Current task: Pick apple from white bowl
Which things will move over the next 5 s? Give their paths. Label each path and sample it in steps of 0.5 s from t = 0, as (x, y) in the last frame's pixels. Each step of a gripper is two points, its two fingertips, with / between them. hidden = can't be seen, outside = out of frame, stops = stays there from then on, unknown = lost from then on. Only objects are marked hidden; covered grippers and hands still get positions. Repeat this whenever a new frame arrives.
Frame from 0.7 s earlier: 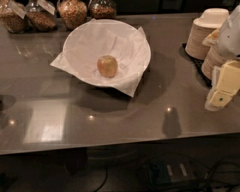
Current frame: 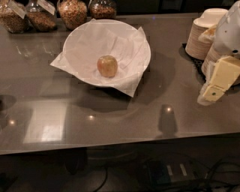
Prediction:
robot gripper: (203, 102)/(201, 39) (184, 93)/(184, 33) (164, 84)/(168, 28) (148, 77)/(154, 24) (139, 75)/(144, 23) (129, 72)/(134, 22) (121, 71)/(125, 22) (114, 71)/(117, 27) (108, 70)/(110, 38) (108, 75)/(110, 41) (107, 76)/(110, 44)

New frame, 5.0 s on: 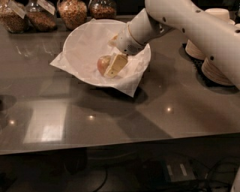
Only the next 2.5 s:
robot gripper: (107, 76)/(110, 44) (107, 77)/(109, 47) (106, 78)/(108, 50) (105, 78)/(106, 56) (105, 76)/(105, 60) (104, 75)/(104, 57)

